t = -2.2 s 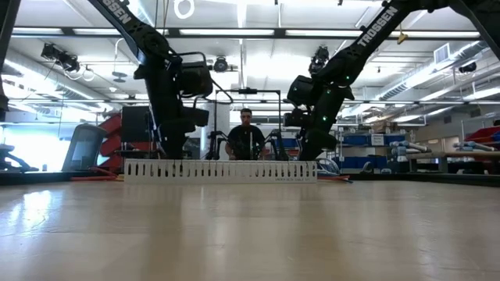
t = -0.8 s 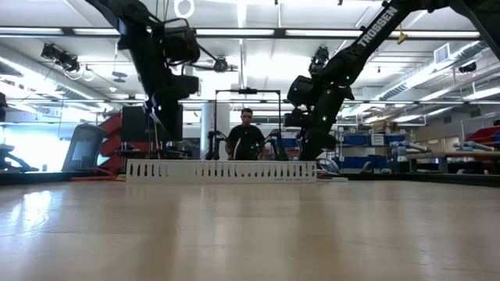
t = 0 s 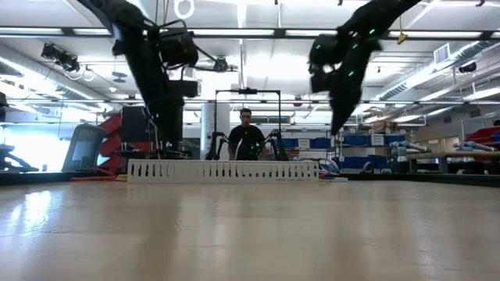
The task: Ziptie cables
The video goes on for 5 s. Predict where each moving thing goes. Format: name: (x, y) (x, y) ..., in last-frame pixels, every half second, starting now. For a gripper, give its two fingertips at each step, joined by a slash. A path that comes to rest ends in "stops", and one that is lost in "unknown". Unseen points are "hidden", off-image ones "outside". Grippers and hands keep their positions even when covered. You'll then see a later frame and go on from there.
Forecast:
white slotted cable duct: (223, 172) (223, 172) (223, 172) (219, 172) (214, 173) (216, 174) (215, 175) (246, 175) (275, 174) (280, 174) (280, 174)
black zip tie: hidden hidden hidden hidden hidden (211, 139) hidden hidden hidden hidden (227, 81)
robot's left gripper: (177, 146)/(177, 146) (189, 141)/(189, 141) (181, 148)/(181, 148) (162, 175)/(162, 175) (168, 179)/(168, 179) (207, 140)/(207, 140) (189, 162)/(189, 162) (227, 165)/(227, 165) (276, 137)/(276, 137) (244, 102)/(244, 102) (188, 104)/(188, 104)
robot's right gripper: (330, 134)/(330, 134) (381, 127)/(381, 129) (329, 144)/(329, 144) (299, 157)/(299, 157) (311, 166)/(311, 166) (302, 166)/(302, 166) (272, 162)/(272, 162) (241, 176)/(241, 176) (235, 162)/(235, 162) (258, 140)/(258, 140) (324, 140)/(324, 140)

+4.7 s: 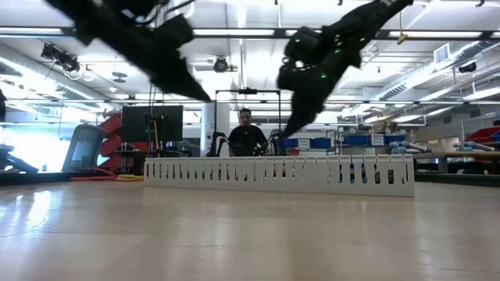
long white duct cover: hidden hidden hidden hidden hidden (267, 170) (267, 144) (259, 127) (264, 162) (266, 165) hidden
black zip tie: hidden (225, 81) (219, 82) (215, 82) (213, 83) stops
robot's left gripper: (212, 100)/(212, 100) (187, 108)/(187, 108) (191, 123)/(191, 123) (196, 128)/(196, 128) (197, 128)/(197, 128) (196, 129)/(196, 129) (192, 137)/(192, 137) (192, 138)/(192, 137) (189, 142)/(189, 142) (183, 150)/(183, 150) (180, 152)/(180, 152)
robot's right gripper: (282, 133)/(282, 133) (334, 151)/(334, 151) (316, 160)/(316, 160) (308, 173)/(308, 172) (320, 182)/(320, 182) (329, 174)/(329, 174) (322, 118)/(322, 118) (319, 81)/(319, 81) (307, 44)/(307, 44) (324, 97)/(324, 97) (322, 134)/(324, 135)

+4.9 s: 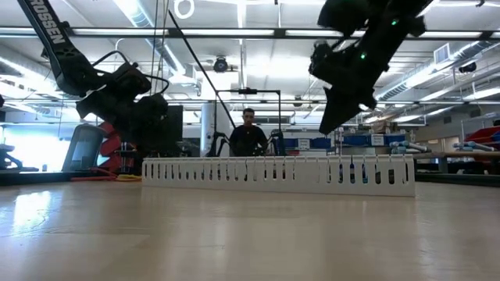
robot's left gripper: (181, 152)/(181, 152) (181, 152)/(181, 152) (185, 153)/(185, 153) (189, 151)/(189, 151) (196, 144)/(196, 143) (196, 173)/(200, 166) (215, 139)/(215, 122) (236, 119)/(233, 106) (226, 138)/(222, 137) (227, 156)/(224, 155) (229, 155)/(226, 154)
robot's right gripper: (321, 129)/(322, 130) (318, 145)/(323, 152) (311, 171)/(315, 171) (305, 184)/(306, 183) (298, 139)/(298, 139) (295, 129)/(295, 129) (295, 130)/(295, 130) (294, 130)/(294, 130) (298, 136)/(298, 136) (311, 160)/(312, 161) (318, 193)/(320, 192)

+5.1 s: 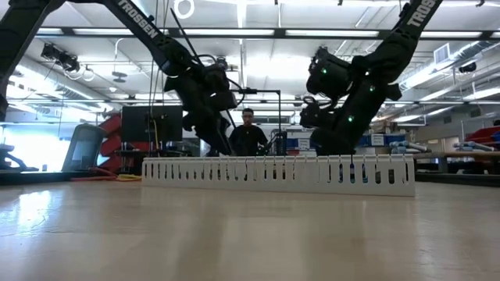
white slotted cable duct: (279, 174) (279, 174) (279, 174) (279, 174) (279, 174) (279, 174) (279, 174) (279, 174) (279, 174) (237, 173) (151, 173)
long white duct cover: hidden (270, 170) (270, 163) (270, 156) (270, 160) (272, 169) (277, 161) (284, 145) (258, 144) (235, 148) (220, 137)
black zip tie: (211, 83) (211, 83) (211, 83) (211, 83) (211, 83) (211, 83) (211, 83) (211, 83) (211, 83) (178, 87) (105, 98)
robot's left gripper: (230, 154)/(226, 154) (224, 147)/(220, 144) (224, 155)/(221, 151) (224, 162)/(222, 158) (215, 165)/(215, 165) (215, 170)/(214, 170) (237, 161)/(236, 162) (254, 142)/(254, 143) (235, 139)/(235, 141) (215, 145)/(215, 146) (194, 137)/(194, 139)
robot's right gripper: (319, 193)/(320, 193) (315, 163)/(315, 163) (307, 147)/(307, 147) (300, 137)/(300, 137) (300, 135)/(300, 135) (307, 114)/(308, 113) (369, 133)/(369, 134) (398, 150)/(399, 151) (419, 167)/(419, 167) (361, 186)/(361, 186) (269, 181)/(269, 181)

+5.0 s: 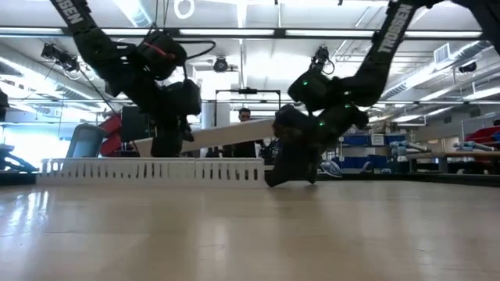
long white duct cover: (220, 137) (241, 114) (287, 119) (324, 97) (330, 105) (365, 110) (379, 137) (387, 123) (395, 126) (391, 146) (386, 158)
robot's left gripper: (194, 137)/(194, 139) (214, 122)/(215, 124) (251, 133)/(251, 135) (281, 127)/(281, 129) (275, 122)/(275, 124) (292, 121)/(292, 124) (313, 126)/(312, 128) (317, 127)/(317, 129) (308, 135)/(307, 140) (294, 122)/(293, 129) (290, 133)/(287, 140)
robot's right gripper: (269, 181)/(269, 181) (315, 144)/(315, 144) (379, 109)/(379, 110) (440, 23)/(440, 23) (449, 95)/(449, 95) (392, 114)/(392, 114) (357, 134)/(357, 143) (340, 124)/(338, 139) (332, 127)/(332, 128) (343, 150)/(343, 150) (344, 172)/(344, 172)

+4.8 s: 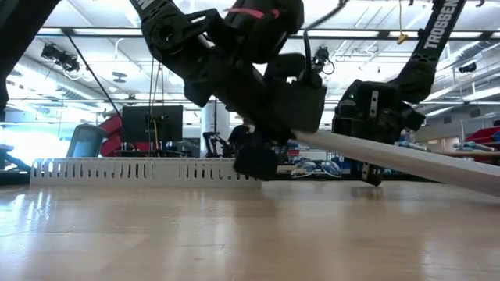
long white duct cover: (387, 157) (385, 159) (383, 162) (377, 165) (378, 178) (379, 189) stops
robot's left gripper: (296, 128)/(294, 135) (288, 133)/(286, 139) (301, 138)/(299, 151) (293, 134)/(285, 150) (285, 152)/(279, 161) (263, 132)/(262, 139) (223, 130)/(225, 128) (218, 109)/(219, 108) (208, 125)/(208, 124) (200, 132)/(199, 131) (196, 137)/(195, 136)
robot's right gripper: (349, 161)/(349, 161) (353, 180)/(353, 180) (351, 160)/(351, 160) (355, 162)/(355, 162) (355, 162)/(355, 162) (345, 155)/(345, 155) (342, 153)/(342, 153) (310, 135)/(310, 135) (286, 168)/(293, 171) (278, 160)/(290, 168) (277, 156)/(294, 156)

